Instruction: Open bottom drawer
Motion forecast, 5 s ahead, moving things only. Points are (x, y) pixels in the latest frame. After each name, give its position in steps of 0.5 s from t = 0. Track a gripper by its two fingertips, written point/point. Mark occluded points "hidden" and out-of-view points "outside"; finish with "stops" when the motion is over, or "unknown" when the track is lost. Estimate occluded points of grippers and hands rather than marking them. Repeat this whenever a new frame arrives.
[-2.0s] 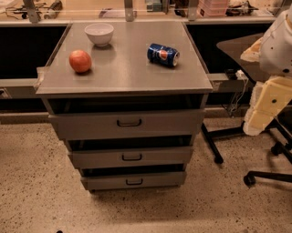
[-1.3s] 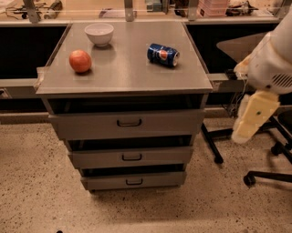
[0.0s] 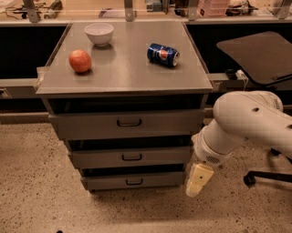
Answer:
robot gripper with yellow fingers: (192, 138)/(190, 195) (198, 154)/(198, 210) (198, 159)/(199, 215) (184, 158)/(193, 208) (174, 163)/(189, 208) (174, 166)/(189, 209) (173, 167)/(188, 209) (170, 170)/(183, 210) (167, 172)/(179, 210) (166, 171)/(176, 208) (164, 169)/(172, 203)

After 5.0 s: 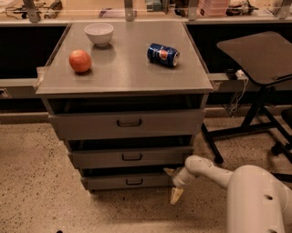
gray drawer with black handle: (133, 177) (133, 177) (133, 177) (133, 180) (134, 184) (134, 187) (134, 190) stops
robot gripper with yellow fingers: (164, 169)/(172, 203) (162, 168)/(169, 200) (162, 171)/(166, 195) (162, 176)/(167, 200) (159, 182)/(166, 207) (156, 190)/(165, 214) (154, 197)/(164, 221) (154, 207)/(167, 229) (154, 207)/(172, 231) (156, 193)/(174, 230) (156, 189)/(169, 227)

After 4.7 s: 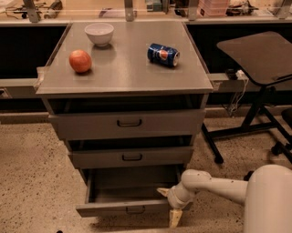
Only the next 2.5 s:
gray drawer with black handle: (134, 192) (134, 192) (134, 192) (134, 193) (135, 197) (135, 200)
robot gripper with yellow fingers: (157, 190)/(172, 228) (156, 188)/(167, 227) (155, 193)/(164, 226) (154, 200)/(163, 227) (154, 208)/(163, 230) (155, 208)/(166, 231)

